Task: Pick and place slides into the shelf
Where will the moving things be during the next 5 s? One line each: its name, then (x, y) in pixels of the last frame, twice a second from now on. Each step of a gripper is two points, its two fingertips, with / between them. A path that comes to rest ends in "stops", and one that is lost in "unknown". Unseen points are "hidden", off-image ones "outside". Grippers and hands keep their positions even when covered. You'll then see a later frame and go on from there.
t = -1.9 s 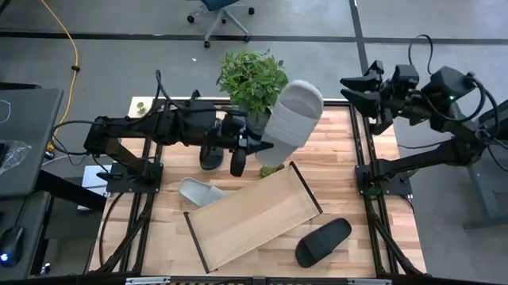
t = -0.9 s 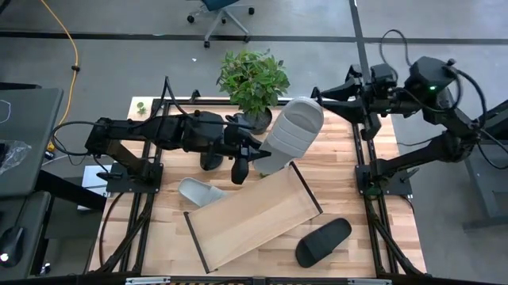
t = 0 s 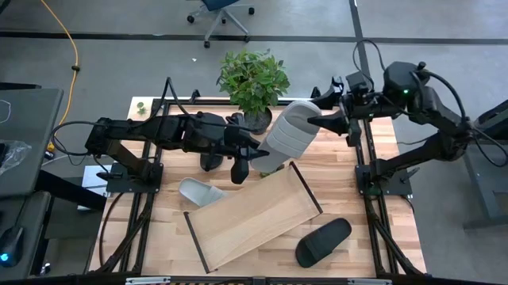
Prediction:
light grey slide: (287, 137) (286, 135) (297, 148) (308, 160) (301, 172) (296, 177) (292, 176) (291, 183) (287, 187) (281, 187) (274, 186)
robot's left gripper: (268, 149)/(268, 152) (267, 149)/(267, 152) (260, 145)/(261, 154) (249, 125)/(250, 135) (234, 121)/(235, 128) (233, 123)/(233, 130) stops
robot's right gripper: (308, 120)/(305, 107) (305, 112)/(304, 110) (323, 99)/(323, 98) (312, 130)/(312, 130) (295, 139)/(295, 138) (284, 147)/(284, 147) (283, 150)/(283, 149) (280, 157)/(280, 156) (279, 158)/(279, 158) (275, 145)/(275, 145) (298, 127)/(298, 127)

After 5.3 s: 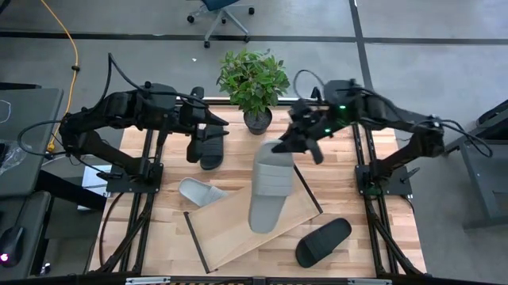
light grey slide: (271, 186) (263, 197) (255, 208) (248, 217) (245, 218) (241, 221) stops
robot's left gripper: (228, 125)/(228, 133) (207, 124)/(207, 131) stops
robot's right gripper: (272, 149)/(272, 149) (260, 162)/(260, 161) (247, 180)/(246, 179) (236, 186)/(236, 185) (234, 188)/(233, 187) (231, 190)/(231, 190) (229, 189)/(229, 189) (229, 188)/(228, 186) (227, 185)/(227, 180) (226, 185)/(225, 179) (223, 182)/(222, 176)

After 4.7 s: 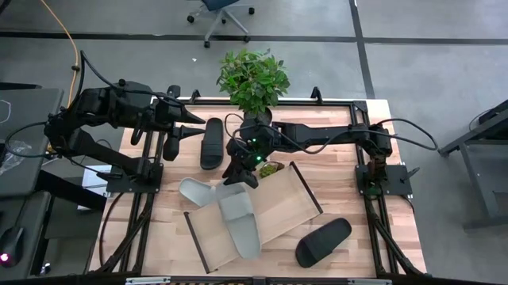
robot's left gripper: (206, 123)/(206, 131) (205, 124)/(205, 131) (186, 139)/(186, 145) (184, 148)/(185, 153) (196, 167)/(196, 171) (198, 169)/(199, 172) (201, 170)/(201, 173) (199, 171)/(200, 174) stops
robot's right gripper: (224, 184)/(223, 179) (221, 181)/(220, 175) (252, 170)/(250, 161) (281, 160)/(281, 151) (302, 154)/(302, 146) (334, 141)/(335, 134) (336, 152)/(336, 146) (353, 150)/(350, 144) (351, 153)/(349, 146) (349, 153)/(347, 147) (345, 157)/(343, 151)

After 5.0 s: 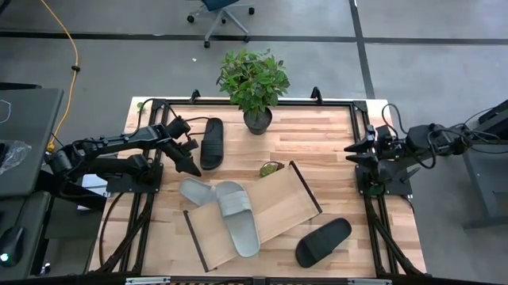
robot's left gripper: (200, 174)/(201, 176) (199, 182)/(199, 183) (199, 185)/(200, 188) (203, 191)/(204, 194) (205, 194)/(206, 197) (204, 195)/(206, 197) (207, 194)/(209, 197) (207, 194)/(209, 197) (207, 186)/(208, 188) (201, 177)/(200, 180) (187, 170)/(187, 175)
robot's right gripper: (345, 157)/(343, 151) (345, 159)/(343, 152) (345, 159)/(343, 152) (345, 159)/(343, 152) (345, 159)/(343, 152) (345, 159)/(343, 152) (345, 160)/(343, 152) (344, 159)/(343, 152) (346, 157)/(345, 150) (348, 147)/(348, 142) (345, 139)/(345, 136)

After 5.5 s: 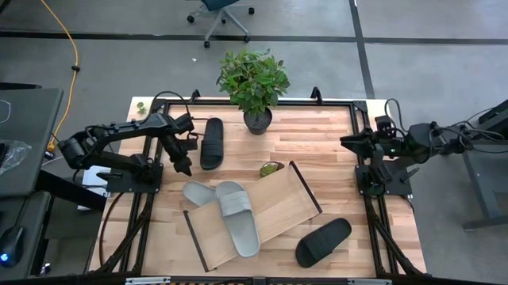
robot's left gripper: (188, 171)/(190, 176) (186, 172)/(189, 177) (185, 177)/(188, 180) (183, 181)/(185, 184) (184, 181)/(187, 184) (185, 181)/(188, 184) stops

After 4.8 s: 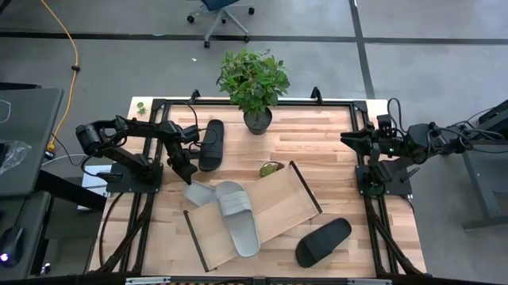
light grey slide: (210, 199) (210, 199) (209, 198) (207, 186) (207, 174) stops
black slide: (211, 146) (211, 146) (211, 146) (213, 142) (214, 136) stops
robot's left gripper: (187, 183)/(189, 185) (188, 183)/(188, 184) (188, 184)/(188, 184) (188, 170)/(188, 170) (186, 152)/(186, 152) (186, 152)/(186, 152) (183, 150)/(185, 153) (184, 151)/(189, 153) (185, 149)/(192, 153) (189, 143)/(193, 146) (197, 155)/(201, 160)

